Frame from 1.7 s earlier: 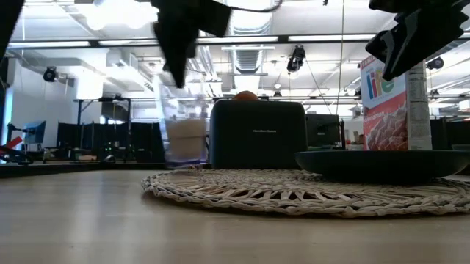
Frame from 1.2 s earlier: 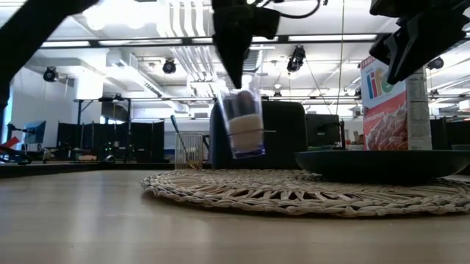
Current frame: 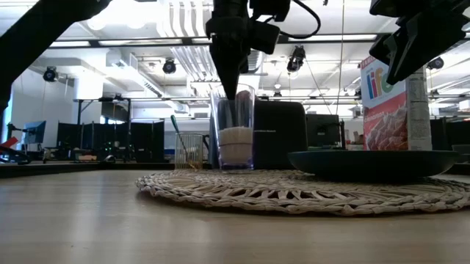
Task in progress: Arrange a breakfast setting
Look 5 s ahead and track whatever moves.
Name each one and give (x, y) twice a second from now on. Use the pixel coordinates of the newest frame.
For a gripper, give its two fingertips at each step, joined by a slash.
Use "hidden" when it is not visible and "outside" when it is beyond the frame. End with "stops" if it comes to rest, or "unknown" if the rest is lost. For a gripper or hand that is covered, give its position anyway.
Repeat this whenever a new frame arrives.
robot's left gripper: (229, 99)/(229, 99) (225, 99)/(225, 98) (222, 96)/(222, 95) (222, 96)/(221, 96) (222, 93)/(221, 93) (222, 75)/(221, 71) (202, 28)/(203, 21) (25, 39)/(25, 31) outside outside outside

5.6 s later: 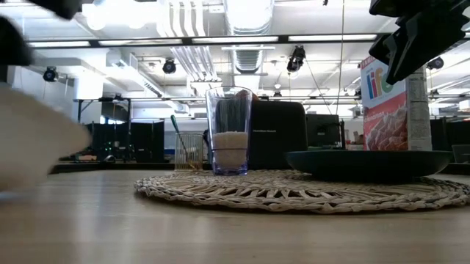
white paper bowl with blue rim: (18, 138) (95, 126) (174, 134) (205, 145) (210, 153) (210, 158) stops
robot's left gripper: outside (64, 116)/(64, 116) (158, 128)/(158, 128) (190, 153)/(190, 153) (195, 153)/(191, 154) (208, 122)/(201, 122) (181, 94)/(172, 91) (144, 88)/(138, 86) (172, 94)/(172, 90) (179, 84)/(179, 77) (180, 69)/(178, 62)

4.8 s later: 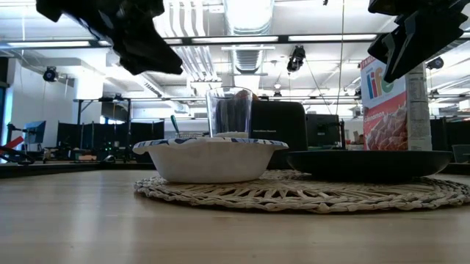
robot's left gripper: (181, 72)/(181, 65) (167, 62)/(164, 57) (183, 44)/(181, 35) (181, 49)/(179, 43) (182, 52)/(183, 48) (170, 55)/(170, 51) (162, 63)/(162, 60) (148, 64)/(147, 61) (144, 68)/(143, 65) (137, 73)/(136, 70) (131, 80)/(130, 77)
robot's right gripper: (394, 78)/(389, 81) (395, 79)/(388, 80) (349, 25)/(344, 30) (338, 22)/(334, 27) (316, 23)/(316, 28) (328, 63)/(337, 69) (366, 84)/(388, 87) (398, 88)/(429, 86) (387, 90)/(414, 90) (329, 62)/(348, 70) (365, 103)/(390, 103)

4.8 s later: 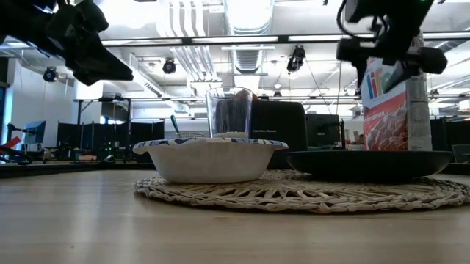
Life cereal box: (396, 105) (396, 105) (396, 105) (388, 106) (379, 106) (371, 107) (371, 111) (371, 115) (372, 117) (373, 116) (371, 105)
robot's left gripper: (132, 77)/(131, 74) (122, 86)/(122, 84) (118, 86)/(117, 84) (117, 85)/(116, 82) (120, 82)/(119, 80) (121, 82)/(120, 80) (121, 81)/(120, 78) (124, 79)/(123, 76) (129, 75)/(128, 71) (132, 74)/(131, 71) (138, 56)/(138, 51)
robot's right gripper: (359, 89)/(383, 92) (402, 114)/(430, 109) (404, 104)/(432, 98) (408, 104)/(434, 96) (382, 103)/(404, 98) (360, 103)/(380, 100) (366, 112)/(384, 106) (371, 112)/(381, 108) (372, 113)/(379, 110) (373, 112)/(380, 109) (368, 105)/(373, 102)

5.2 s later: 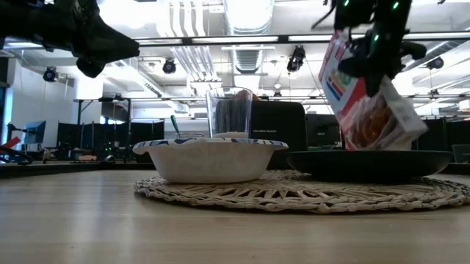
Life cereal box: (369, 98) (377, 79) (378, 51) (380, 38) (378, 26) (332, 16) (278, 19) (265, 35) (257, 40) stops
robot's left gripper: (139, 53)/(139, 48) (140, 50)/(140, 45) (140, 52)/(141, 47) (139, 55)/(140, 50) (139, 56)/(140, 51) (139, 57)/(140, 52) (137, 64)/(138, 60) stops
robot's right gripper: (371, 95)/(377, 93) (376, 57)/(380, 59) (387, 18)/(390, 23) outside outside outside outside outside outside outside outside

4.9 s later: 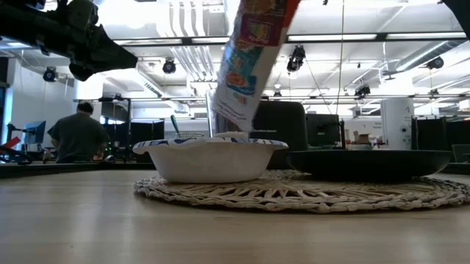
Life cereal box: (257, 40) (261, 43) (247, 40) (234, 37) (241, 43) (243, 43) (252, 42) (274, 39) (283, 26) (302, 12) (323, 11)

